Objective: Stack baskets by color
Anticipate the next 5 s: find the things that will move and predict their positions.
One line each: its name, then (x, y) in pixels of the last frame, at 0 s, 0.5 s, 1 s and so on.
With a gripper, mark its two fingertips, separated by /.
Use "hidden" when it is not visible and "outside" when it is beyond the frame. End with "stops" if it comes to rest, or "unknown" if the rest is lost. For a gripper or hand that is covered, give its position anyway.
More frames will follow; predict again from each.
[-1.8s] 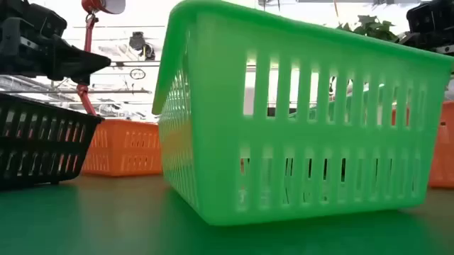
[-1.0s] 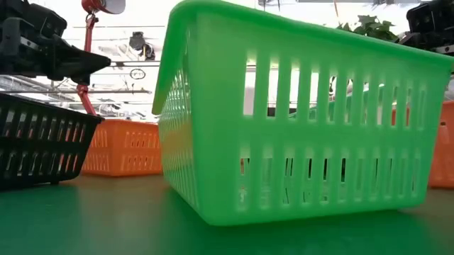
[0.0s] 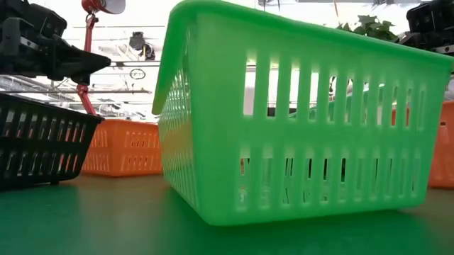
robot's left gripper: (108, 62)/(106, 61) (108, 62)/(106, 61) (108, 62)/(106, 61) (108, 62)/(106, 61) (108, 62)/(106, 61) (109, 61)/(106, 59) (109, 60)/(107, 59) (109, 60)/(107, 59) (110, 57)/(108, 56) outside outside
robot's right gripper: (357, 69)/(357, 69) (357, 69)/(357, 69) (357, 69)/(357, 69) (357, 69)/(357, 69) (356, 59)/(356, 59) (356, 47)/(356, 47) outside outside outside outside (330, 4)/(330, 4)

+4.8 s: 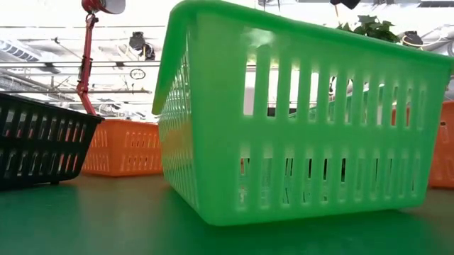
black plastic basket: (329, 154) (329, 154) (329, 154) (330, 150) (333, 130) (337, 110) (329, 91) (303, 73) (277, 55) (273, 89) (270, 120)
robot's left gripper: outside outside outside (143, 3)/(140, 0) (143, 0)/outside outside outside outside outside stops
robot's right gripper: (330, 2)/(330, 2) (331, 3)/(331, 3) (374, 18)/(372, 20) (384, 78)/(368, 82) (402, 135)/(383, 135) (385, 147)/(383, 147) (305, 58)/(304, 58) (280, 20)/(280, 20) (276, 36)/(276, 36) (273, 73)/(273, 73) (271, 101)/(270, 101)

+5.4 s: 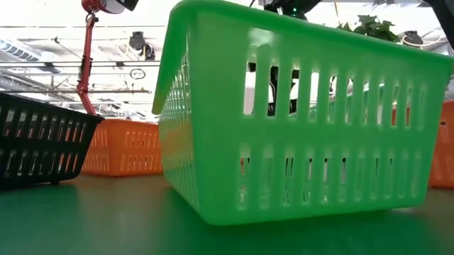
orange plastic basket: (131, 147) (131, 147) (131, 147) (131, 147) (131, 147) (131, 147) (131, 147) (131, 147) (135, 148) (162, 87) (189, 25)
robot's left gripper: outside outside outside outside outside outside (167, 67)/(166, 63) (161, 121)/(165, 119) (145, 143)/(145, 143) (125, 102)/(125, 102) (181, 10)/(181, 10)
robot's right gripper: (274, 111)/(274, 111) (276, 125)/(275, 125) (276, 132)/(276, 132) (277, 136)/(275, 134) (276, 109)/(276, 107) (281, 68)/(280, 70) (292, 58)/(290, 61) (301, 62)/(297, 64) (301, 64)/(298, 66) (302, 64)/(298, 66) (304, 68)/(300, 70)

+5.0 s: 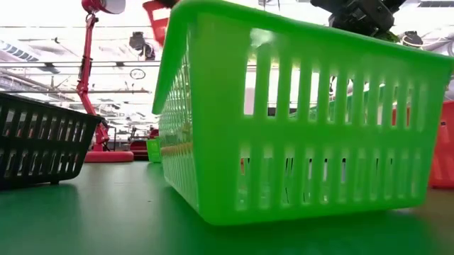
orange plastic basket: (189, 25) hidden hidden (223, 98) hidden hidden hidden hidden hidden hidden hidden
robot's left gripper: (181, 10)/(181, 10) (206, 18)/(206, 19) (222, 59)/(222, 59) (231, 100)/(231, 100) (228, 120)/(228, 121) (225, 127)/(225, 128) (227, 120)/(228, 123) (232, 107)/(237, 107) (222, 111)/(232, 109) (221, 131)/(231, 131) (215, 145)/(217, 145)
robot's right gripper: (304, 68)/(300, 70) (314, 66)/(310, 66) (325, 37)/(321, 40) (327, 45)/(323, 48) (328, 46)/(323, 48) (328, 46)/(324, 49) (328, 46)/(324, 49) (326, 43)/(322, 47) (321, 34)/(318, 39) stops

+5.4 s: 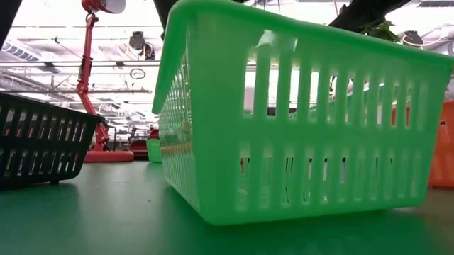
green plastic basket: hidden hidden hidden (181, 44) (181, 78) (179, 105) (175, 124) (174, 136) (174, 141) (174, 147) (174, 148)
robot's left gripper: (216, 119)/(217, 119) (198, 56)/(198, 56) (177, 24)/(177, 24) (164, 37)/(164, 37) (165, 72)/(165, 72) (164, 103)/(163, 103) (162, 116)/(162, 116) (161, 126)/(161, 126) (162, 128)/(161, 130) (167, 120)/(166, 123) (169, 104)/(169, 107)
robot's right gripper: (320, 33)/(317, 37) (320, 33)/(317, 38) (320, 33)/(317, 38) (320, 33)/(317, 38) (322, 37)/(319, 41) (323, 48)/(319, 51) (321, 47)/(318, 49) (321, 47)/(318, 50) (321, 47)/(318, 50) (320, 44)/(317, 48) (312, 41)/(310, 47)

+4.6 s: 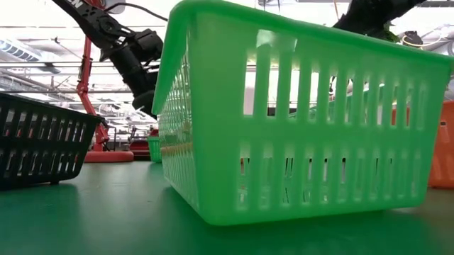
orange plastic basket: (445, 145) (445, 145) (445, 145) (445, 145) (445, 145) (445, 145) (445, 145) (441, 146) (430, 139) (335, 94) (270, 64)
robot's left gripper: (168, 119)/(167, 123) (170, 96)/(170, 98) (170, 61)/(169, 59) (169, 55)/(166, 51) (166, 45)/(161, 40) (162, 39)/(157, 32) (158, 32)/(151, 24) (158, 32)/(151, 25) (158, 33)/(152, 25) (154, 38)/(147, 30) (148, 36)/(140, 31)
robot's right gripper: (317, 40)/(315, 45) (309, 43)/(308, 48) (297, 36)/(295, 44) (277, 40)/(276, 52) outside outside outside outside outside (343, 66)/(342, 66) (276, 57)/(276, 57)

